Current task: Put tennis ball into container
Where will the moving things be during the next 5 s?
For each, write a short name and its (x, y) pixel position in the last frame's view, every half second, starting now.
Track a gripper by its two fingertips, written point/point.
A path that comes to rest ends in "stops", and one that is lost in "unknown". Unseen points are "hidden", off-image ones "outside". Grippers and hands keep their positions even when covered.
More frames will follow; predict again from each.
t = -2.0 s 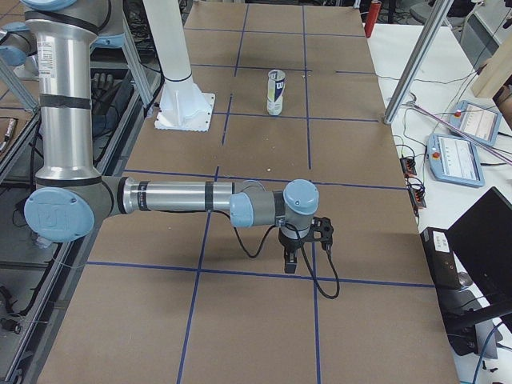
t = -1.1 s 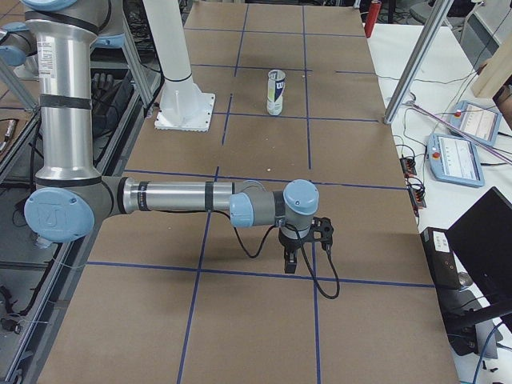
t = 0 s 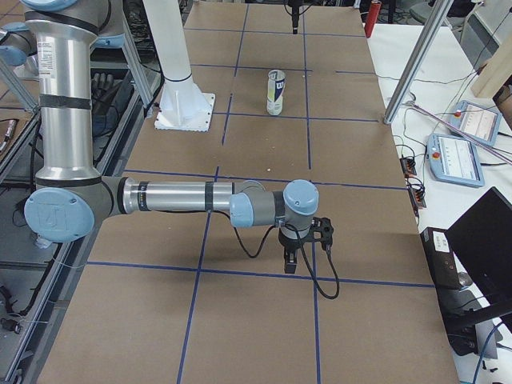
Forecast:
left gripper: (295, 34)/(295, 28) (288, 55)/(288, 49) (282, 72)/(283, 66) (280, 77)/(281, 71) (279, 83)/(279, 77) (281, 72)/(281, 67) (284, 57)/(284, 51) (285, 50)/(285, 44) (283, 51)/(283, 45) (282, 52)/(282, 46) (282, 59)/(282, 52)

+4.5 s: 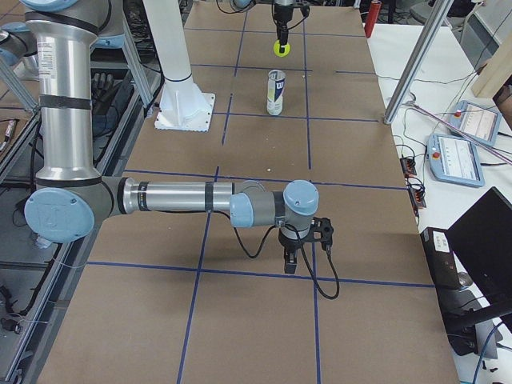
yellow tennis ball: (282, 49) (282, 56) (282, 63) (280, 69) (278, 74) (277, 78) stops
left gripper: (282, 52)/(282, 46) (282, 59)/(282, 53) (282, 67)/(282, 60) (280, 66)/(280, 59) (277, 63)/(277, 56) (279, 56)/(279, 48) (298, 34)/(298, 29) outside outside outside outside

